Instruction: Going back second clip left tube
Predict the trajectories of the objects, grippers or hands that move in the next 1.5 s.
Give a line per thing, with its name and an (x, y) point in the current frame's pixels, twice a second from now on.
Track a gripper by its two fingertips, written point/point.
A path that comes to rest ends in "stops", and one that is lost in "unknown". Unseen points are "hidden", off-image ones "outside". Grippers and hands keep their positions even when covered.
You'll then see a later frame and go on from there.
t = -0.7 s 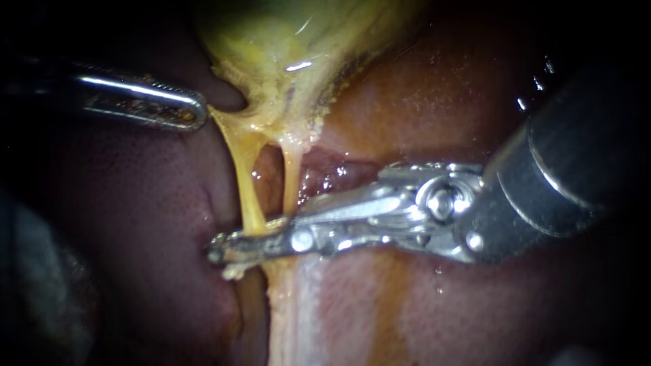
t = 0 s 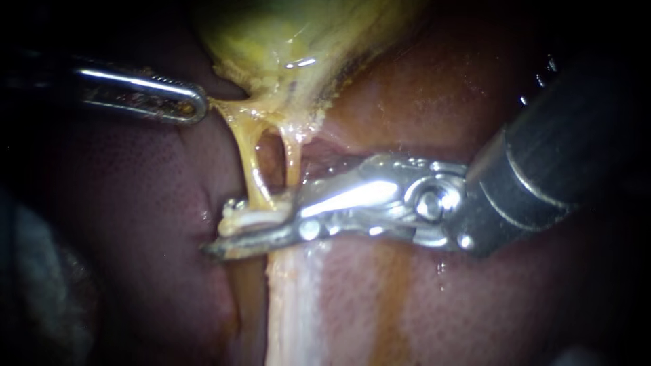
white surgical clip: (254, 219) (260, 215) (259, 216) (272, 229)
white surgical clip: (262, 237) (267, 231) (267, 231) (278, 243)
left gripper: (207, 102)/(205, 110) (203, 103)/(201, 111) (202, 103)/(200, 111) (228, 116)/(225, 124)
right gripper: (225, 206)/(203, 250) (275, 182)/(258, 244) (387, 163)/(382, 235) (395, 169)/(392, 243)

